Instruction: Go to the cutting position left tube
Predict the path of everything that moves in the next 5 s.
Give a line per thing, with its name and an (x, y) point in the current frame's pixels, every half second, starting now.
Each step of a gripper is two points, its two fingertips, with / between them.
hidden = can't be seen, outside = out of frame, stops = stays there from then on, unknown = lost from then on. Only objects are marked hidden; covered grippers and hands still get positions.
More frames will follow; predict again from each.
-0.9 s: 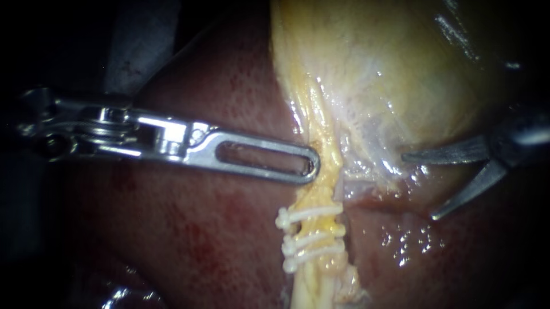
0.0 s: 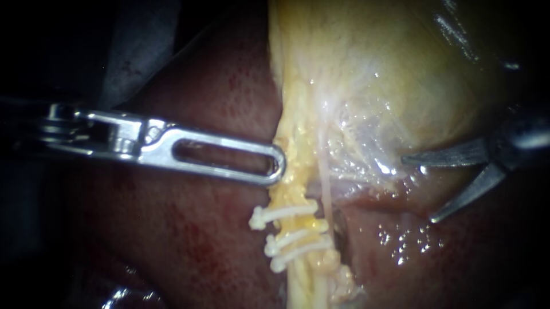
left gripper: (285, 166)/(282, 167) (279, 156)/(276, 159) (284, 162)/(281, 164) (288, 164)/(284, 166) (291, 164)/(288, 166) (293, 164)/(290, 166) (294, 162)/(290, 164) stops
right gripper: (401, 160)/(431, 221) (381, 149)/(399, 209) (343, 186)/(357, 239) (309, 195)/(321, 248) (300, 194)/(307, 248) (292, 195)/(293, 247) (286, 199)/(283, 245) (281, 203)/(275, 242) (276, 207)/(268, 239) (274, 210)/(267, 235) (272, 212)/(266, 231)

